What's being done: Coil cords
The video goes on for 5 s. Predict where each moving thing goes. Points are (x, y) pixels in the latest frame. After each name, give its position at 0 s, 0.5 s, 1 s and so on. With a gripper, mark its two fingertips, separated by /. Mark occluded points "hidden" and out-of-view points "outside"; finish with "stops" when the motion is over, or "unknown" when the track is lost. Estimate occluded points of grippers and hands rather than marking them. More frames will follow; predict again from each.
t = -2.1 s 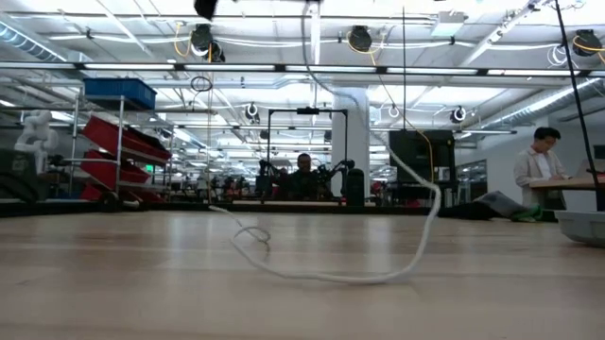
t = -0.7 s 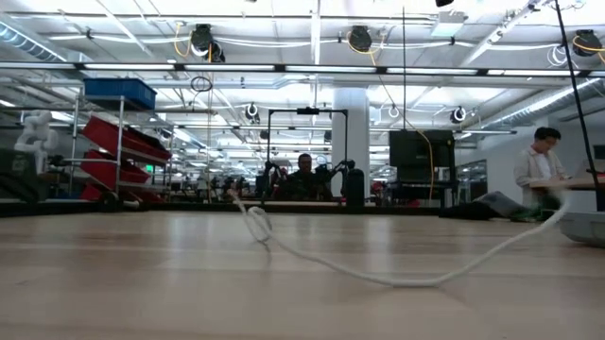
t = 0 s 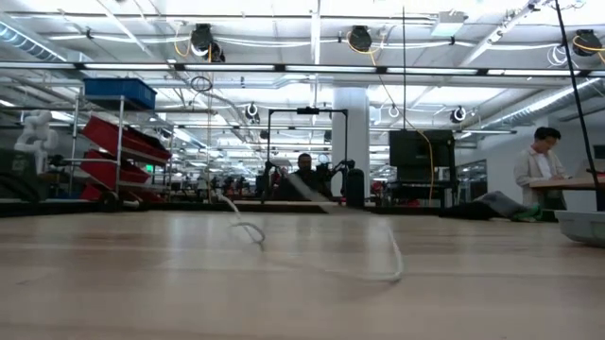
white cord: (317, 219) (302, 207) (293, 200) (293, 200) (295, 200) (298, 198) (301, 197) (296, 202) (296, 202) (307, 196) (308, 201)

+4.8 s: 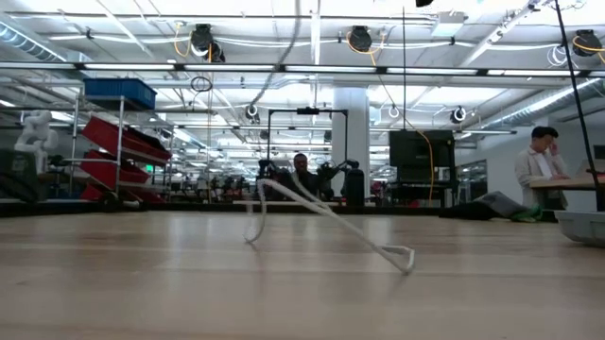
white cord: (306, 193) (310, 213) (313, 221) (314, 216) (314, 214) (308, 215) (299, 218) (291, 213) (296, 207) (302, 217) (301, 215)

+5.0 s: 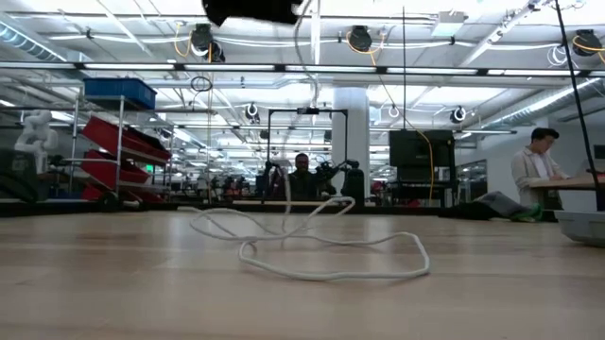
white cord: (301, 215) (302, 213) (302, 213) (302, 213) (311, 212) (302, 215) (276, 206) (290, 211) (302, 212) (313, 207) (317, 204)
left gripper: outside outside outside outside outside outside outside outside outside (208, 22)/(213, 15) (223, 88)/(230, 82)

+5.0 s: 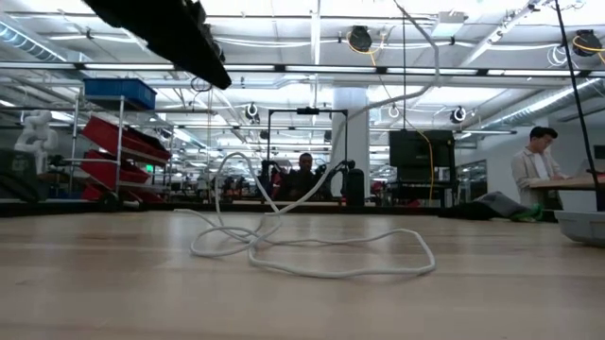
white cord: (317, 204) (319, 204) (319, 205) (270, 199) (239, 193) (237, 204) (240, 211) (240, 210) (232, 206) (220, 200) (207, 194)
left gripper: (223, 88)/(230, 82) (221, 135)/(246, 132) (229, 182)/(242, 175) (140, 136)/(149, 132) (70, 92)/(78, 89) outside outside outside outside outside outside

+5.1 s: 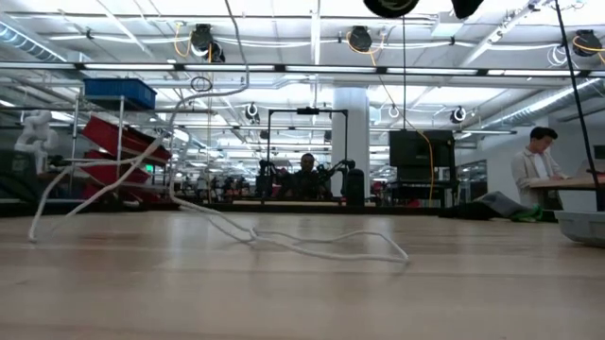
white cord: (204, 193) (207, 198) (205, 219) (212, 212) (196, 216) (219, 225) (234, 219) stops

